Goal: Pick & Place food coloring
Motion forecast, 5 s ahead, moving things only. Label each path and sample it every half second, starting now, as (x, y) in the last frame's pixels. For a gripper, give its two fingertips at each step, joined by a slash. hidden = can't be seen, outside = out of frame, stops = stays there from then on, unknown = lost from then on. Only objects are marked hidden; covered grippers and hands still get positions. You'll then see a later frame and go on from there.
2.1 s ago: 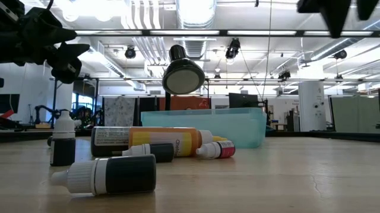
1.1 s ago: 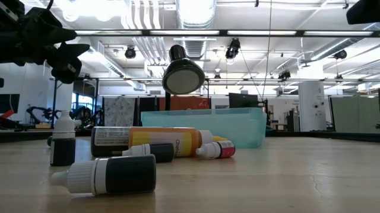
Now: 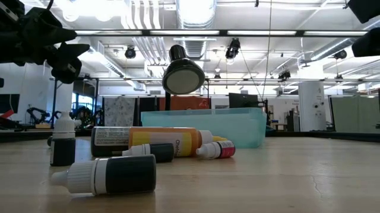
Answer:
red food coloring bottle: hidden hidden hidden hidden hidden (250, 106) (254, 118) stops
robot's left gripper: (86, 54)/(78, 45) (86, 54)/(78, 45) (86, 54)/(78, 45) (86, 54)/(78, 45) (86, 54)/(78, 45) (86, 54)/(78, 45) (86, 54)/(78, 45) (86, 54)/(78, 45) (86, 54)/(78, 45) (86, 53)/(79, 44) outside
robot's right gripper: outside outside outside (355, 68)/(348, 72) (259, 52)/(262, 54) (249, 86)/(251, 87) (257, 103)/(258, 104) (259, 102)/(261, 105) (268, 76)/(262, 81) (289, 86)/(279, 92) (299, 77)/(289, 88)

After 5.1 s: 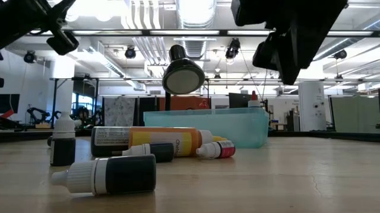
small dark dropper bottle: (61, 141) (61, 141) (61, 141) (61, 141) (61, 141) (61, 141) (84, 125) (128, 100) (177, 73) (186, 73) (187, 74)
robot's left gripper: outside (98, 36)/(95, 24) (90, 96)/(85, 92) (88, 114)/(82, 113) (72, 130)/(62, 130) (65, 146)/(56, 148) (85, 131)/(84, 131) (148, 74)/(148, 73) (182, 75)/(183, 74) (189, 76)/(191, 75) (190, 76)/(192, 76)
robot's right gripper: (301, 71)/(290, 84) (312, 68)/(300, 82) outside/(365, 91) outside outside outside outside/(371, 122) (263, 48)/(262, 55) (218, 45)/(216, 52) (197, 63)/(196, 69) (195, 65)/(194, 70)

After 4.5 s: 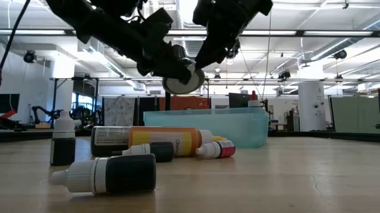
small dark dropper bottle: (186, 73) (187, 74) (188, 75) (189, 75) (198, 84) hidden hidden hidden hidden hidden hidden
robot's left gripper: (189, 76)/(191, 75) (190, 76)/(192, 76) (191, 77)/(192, 76) (191, 78)/(192, 77) (181, 86)/(185, 84) (159, 91)/(164, 89) (140, 81)/(145, 79) (127, 86)/(132, 85) (118, 101)/(119, 101) (127, 112)/(126, 112) (134, 136)/(131, 138)
robot's right gripper: (197, 63)/(196, 69) (195, 65)/(194, 70) (191, 69)/(190, 73) (191, 72)/(191, 73) (198, 79)/(198, 80) (214, 112)/(214, 112) (215, 126)/(215, 126) (215, 125)/(215, 125) (214, 95)/(214, 96) (241, 84)/(241, 86) (254, 89)/(254, 90)

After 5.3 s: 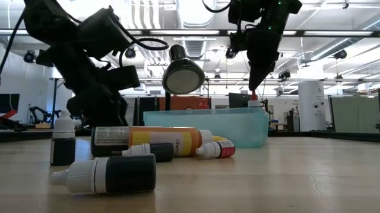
orange food coloring bottle: hidden hidden (141, 81) (151, 51) (158, 51) (166, 50) (169, 50) (170, 51) (184, 67) (217, 99) (225, 108)
robot's left gripper: (134, 142)/(131, 144) (134, 141)/(133, 142) (126, 95)/(127, 92) (142, 56)/(143, 49) (154, 50)/(154, 42) (159, 59)/(160, 53) (161, 59)/(162, 52) (161, 60)/(162, 53) (155, 72)/(158, 61) (134, 97)/(139, 88) (134, 97)/(139, 88)
robot's right gripper: (252, 90)/(252, 91) (239, 85)/(239, 87) (210, 59)/(211, 63) (190, 39)/(189, 49) (187, 37)/(184, 49) (183, 36)/(180, 48) (183, 39)/(180, 50) (183, 43)/(182, 49) (186, 51)/(185, 56) (224, 85)/(226, 85) (238, 87)/(241, 89)

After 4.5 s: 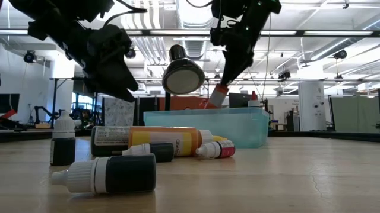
orange food coloring bottle: (217, 99) (225, 108) (233, 118) (235, 120) (235, 121) (235, 121) (235, 121) (235, 121) (235, 121) hidden hidden
yellow food coloring bottle: (172, 142) (172, 142) (172, 142) (172, 142) (172, 142) (172, 142) (172, 142) (172, 142) (172, 142) (172, 142) (164, 142)
robot's left gripper: (134, 97)/(139, 88) (134, 97)/(139, 88) (133, 99)/(139, 89) (127, 104)/(135, 94) (127, 104)/(134, 93) (126, 104)/(134, 93) (127, 104)/(135, 94) (127, 103)/(130, 95) (109, 108)/(105, 98) (93, 110)/(88, 94) (90, 105)/(88, 87)
robot's right gripper: (224, 85)/(226, 85) (238, 87)/(241, 89) (235, 102)/(238, 103) (240, 107)/(242, 107) (237, 108)/(239, 109) (237, 108)/(239, 109) (236, 108)/(238, 109) (228, 91)/(230, 92) (217, 55)/(213, 60) (233, 93)/(221, 99) (211, 141)/(202, 142)

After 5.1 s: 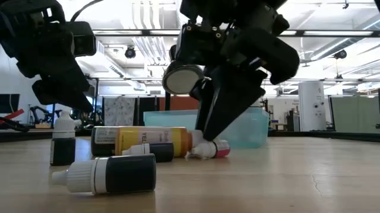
yellow food coloring bottle: (161, 142) (160, 142) (158, 142) (157, 143) (159, 143) (161, 143) (163, 143) (194, 115) hidden hidden hidden
small pink-label dropper bottle: (211, 149) (217, 149) (222, 150) (227, 150) stops
robot's left gripper: (90, 105)/(88, 87) (88, 108)/(86, 91) (83, 114)/(80, 100) (82, 115)/(81, 100) (80, 117)/(79, 103) (80, 118)/(79, 104) (77, 119)/(77, 105) (80, 118)/(82, 104) (92, 113)/(96, 101) stops
robot's right gripper: (209, 139)/(200, 140) (197, 133)/(191, 135) (206, 147)/(195, 147) (194, 141)/(186, 141) (191, 143)/(184, 143) (196, 149)/(188, 148) (197, 150)/(188, 149) (225, 116)/(216, 119) (371, 90)/(360, 94) outside outside

